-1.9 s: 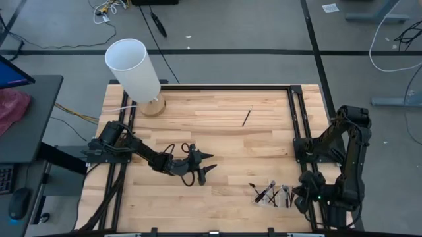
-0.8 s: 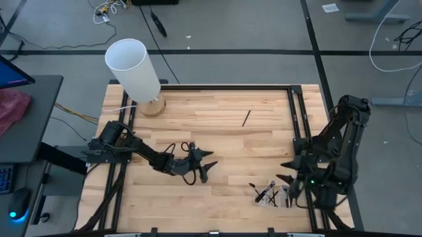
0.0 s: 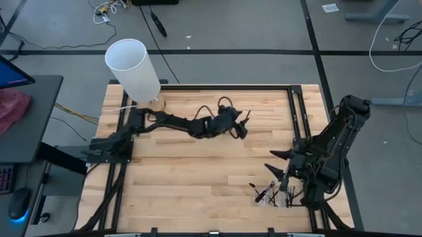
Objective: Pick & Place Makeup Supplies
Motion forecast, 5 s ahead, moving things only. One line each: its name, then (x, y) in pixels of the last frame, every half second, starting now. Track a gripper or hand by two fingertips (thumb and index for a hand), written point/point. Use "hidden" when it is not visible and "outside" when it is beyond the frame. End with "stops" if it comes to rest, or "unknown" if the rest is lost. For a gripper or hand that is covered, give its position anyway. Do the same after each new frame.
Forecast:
thin black makeup brush: (247, 116) (247, 116) (247, 116) (246, 118) hidden hidden hidden hidden hidden (200, 157) (200, 157)
robot's left gripper: (242, 113)/(248, 120) (245, 111)/(251, 116) (245, 112)/(249, 116) (241, 124)/(241, 124) (237, 137)/(238, 138) (223, 145)/(223, 146) (207, 150)/(207, 150) (197, 156)/(197, 156) (199, 157)/(199, 158) (199, 154)/(204, 160) (202, 153)/(206, 160)
robot's right gripper: (265, 164)/(270, 152) (260, 159)/(266, 148) (260, 159)/(266, 148) (259, 161)/(266, 150) (259, 165)/(265, 153) (258, 167)/(264, 156) (258, 173)/(264, 161) stops

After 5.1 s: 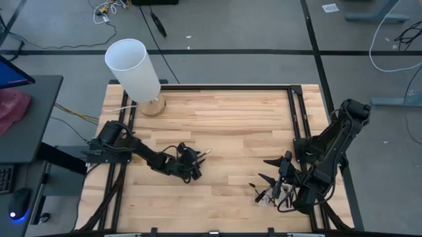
thin black makeup brush: (200, 157) (200, 157) (202, 157) (202, 157) (208, 158) (216, 162) (228, 168) (233, 169) (233, 168) (235, 167) (248, 168)
robot's left gripper: (201, 153)/(205, 160) (201, 153)/(203, 157) (202, 156)/(202, 156) (204, 157)/(204, 158) (214, 157)/(214, 158) (225, 162)/(225, 163) (237, 168)/(237, 169) (238, 169)/(238, 170) (238, 169)/(238, 171) (238, 166)/(238, 175) (221, 156)/(223, 168)
robot's right gripper: (258, 174)/(263, 161) (258, 173)/(263, 161) (258, 173)/(263, 161) (258, 175)/(263, 162) (257, 173)/(261, 161) (244, 174)/(248, 161) (243, 177)/(243, 164) (241, 174)/(241, 164) (241, 168)/(241, 168) (241, 166)/(241, 166) (253, 166)/(253, 166)

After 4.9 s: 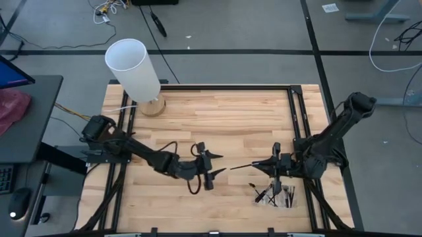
thin black makeup brush: (245, 166) (259, 178) (274, 190) (277, 193) (276, 192) (273, 194) stops
robot's left gripper: (224, 156)/(226, 168) (212, 157)/(215, 167) (208, 152)/(212, 162) (208, 151)/(212, 160) (208, 151)/(212, 160) (208, 151)/(212, 160) (208, 150)/(212, 159) (208, 150)/(212, 159) stops
robot's right gripper: (252, 165)/(252, 165) (261, 175)/(261, 175) (279, 184)/(279, 184) (282, 191)/(282, 191) (281, 184)/(281, 184) (276, 188)/(276, 187) (273, 190)/(275, 186) (278, 181)/(281, 172) (272, 169)/(273, 165) (261, 159)/(260, 159) (271, 150)/(271, 150)

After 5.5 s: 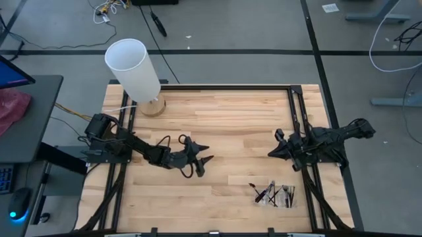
robot's left gripper: (209, 147)/(214, 156) (213, 145)/(215, 153) (203, 147)/(203, 147) (185, 139)/(185, 139) (177, 134)/(177, 134) (172, 142)/(172, 142) (165, 138)/(165, 138) stops
robot's right gripper: (268, 155)/(268, 155) (267, 154)/(267, 153) (267, 154)/(266, 153) (267, 154)/(266, 153) (267, 154)/(266, 153) (267, 154)/(266, 153) (267, 154)/(266, 153) (267, 154)/(266, 153) (267, 154)/(266, 153) (267, 154)/(267, 153) (263, 138)/(263, 137)

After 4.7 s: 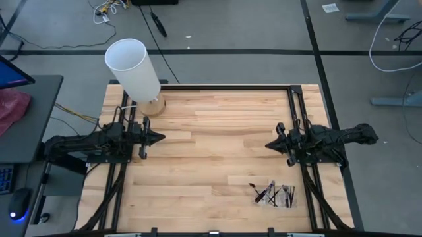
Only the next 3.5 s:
human hand: outside outside outside outside outside (27, 218)/(4, 205) (25, 209)/(13, 194) (28, 208)/(14, 194)
robot's right gripper: (266, 148)/(265, 148) (263, 138)/(263, 137) stops

